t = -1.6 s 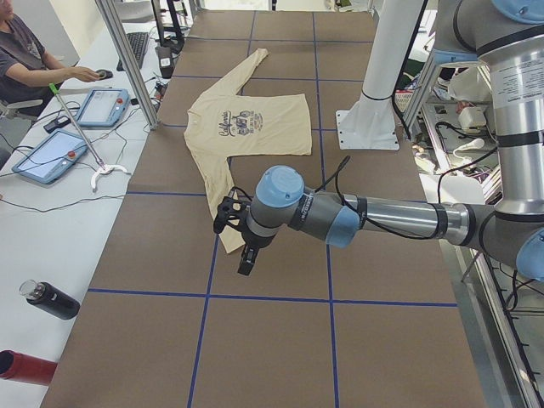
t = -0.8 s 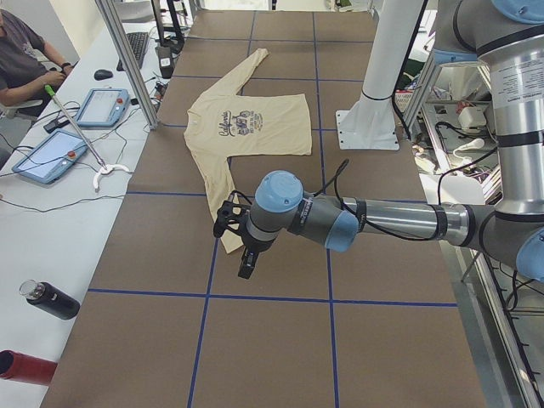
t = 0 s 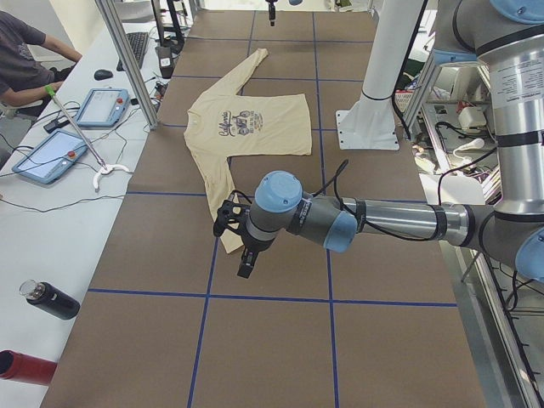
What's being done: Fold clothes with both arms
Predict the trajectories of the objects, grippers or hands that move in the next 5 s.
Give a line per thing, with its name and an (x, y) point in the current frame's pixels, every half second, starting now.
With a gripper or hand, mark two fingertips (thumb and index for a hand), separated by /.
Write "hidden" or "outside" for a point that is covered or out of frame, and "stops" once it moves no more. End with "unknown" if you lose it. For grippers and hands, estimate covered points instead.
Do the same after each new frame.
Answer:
robot's left gripper: (242, 271)/(252, 242) (240, 261)/(252, 233) (240, 258)/(252, 230) (236, 252)/(250, 226) (237, 252)/(250, 226) (237, 251)/(250, 225) stops
robot's right gripper: (273, 27)/(271, 21) (261, 39)/(262, 33) (259, 47)/(261, 40) (260, 49)/(262, 42) (258, 50)/(261, 43) (256, 51)/(259, 44) (257, 51)/(260, 45) (257, 52)/(260, 46) (259, 51)/(259, 50) (254, 49)/(254, 49) (240, 54)/(240, 54)

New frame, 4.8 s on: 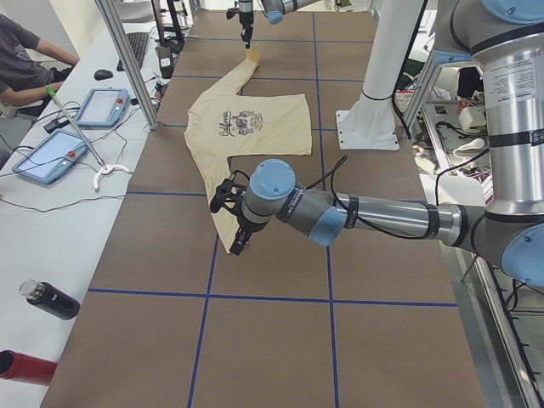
robot's left gripper: (236, 248)/(249, 222) (235, 247)/(249, 221) (235, 247)/(249, 221) (234, 246)/(248, 220) (233, 246)/(247, 220) (231, 244)/(246, 218) (227, 225)/(239, 201) (207, 235)/(218, 213) (215, 245)/(226, 224) (224, 255)/(234, 233) (223, 260)/(232, 240)
robot's right gripper: (248, 49)/(248, 49) (233, 66)/(233, 65) (217, 98)/(217, 98) (215, 124)/(216, 124) (216, 140)/(216, 139) (202, 135)/(206, 133) (193, 121)/(205, 118) (212, 92)/(223, 91) (224, 67)/(235, 66) (228, 62)/(239, 60) (229, 61)/(239, 59)

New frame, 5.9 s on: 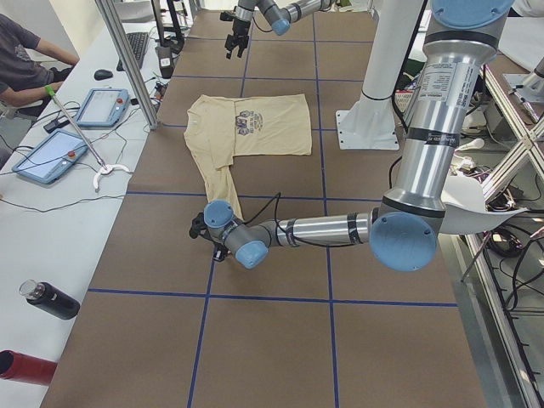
cream long-sleeve printed shirt: (241, 141) (241, 141) (241, 140) (241, 139) (241, 135) (242, 131) (244, 126) stops
robot's left gripper: (225, 255)/(229, 246) (227, 255)/(231, 246) (231, 250)/(232, 247) (233, 222)/(233, 221) (233, 150)/(233, 149) (231, 96)/(231, 96) (223, 75)/(223, 75) (225, 78)/(225, 77) (228, 76)/(226, 69) (229, 71)/(226, 59) (239, 78)/(237, 66)
robot's right gripper: (229, 60)/(239, 58) (229, 59)/(239, 58) (228, 59)/(239, 58) (229, 57)/(239, 56) (234, 45)/(242, 43) (239, 36)/(246, 31) (241, 36)/(247, 31) (241, 37)/(247, 32) (241, 37)/(247, 32) (244, 47)/(251, 44) (260, 67)/(269, 65)

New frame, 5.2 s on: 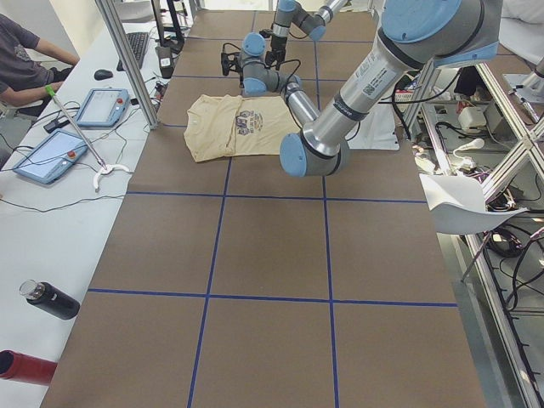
hand on the right: outside outside outside outside (514, 24)/(507, 28) (520, 25)/(513, 30) (526, 27)/(519, 32) (531, 29)/(524, 34) outside outside outside
robot's left gripper: (241, 88)/(240, 75) (243, 117)/(245, 104) (243, 126)/(245, 113) stops
robot's right gripper: (269, 74)/(278, 72) (294, 92)/(303, 89) (299, 93)/(309, 90) stops

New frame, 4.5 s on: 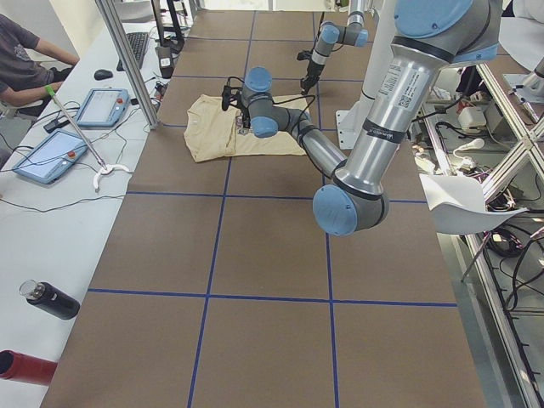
robot's left gripper: (244, 127)/(245, 114) (244, 127)/(245, 114) (244, 128)/(245, 115) (244, 130)/(245, 116) (253, 139)/(252, 126) (286, 144)/(283, 132) (315, 150)/(311, 140) (316, 153)/(312, 145) (315, 154)/(312, 146) (315, 153)/(312, 147) (313, 149)/(313, 149)

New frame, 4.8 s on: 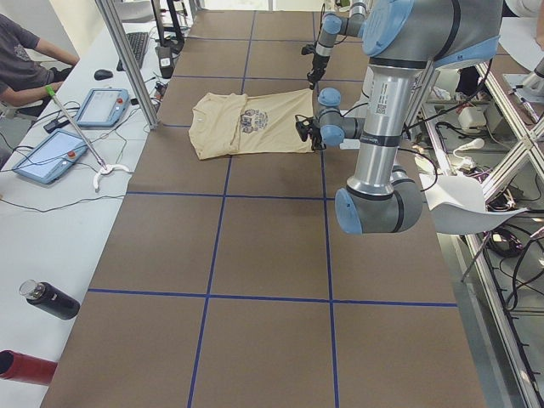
cream long-sleeve printed shirt: (250, 124) (251, 123) (256, 122) (265, 120) (260, 120) (251, 121) (246, 122) stops
robot's left gripper: (314, 151)/(312, 147) (314, 145)/(314, 145) (319, 139)/(319, 139) (326, 137)/(326, 137) (310, 126)/(310, 126) (264, 126)/(264, 126) (239, 132)/(239, 132) (225, 137)/(225, 137) (213, 147)/(213, 147) (211, 153)/(211, 152) (212, 154)/(212, 153)
robot's right gripper: (311, 89)/(312, 89) (312, 90)/(312, 90) (320, 88)/(320, 88) (329, 79)/(329, 79) (318, 74)/(318, 73) (279, 75)/(279, 75) (251, 67)/(251, 67) (237, 78)/(237, 78) (231, 90)/(231, 90) (230, 93)/(230, 93) (228, 94)/(228, 94)

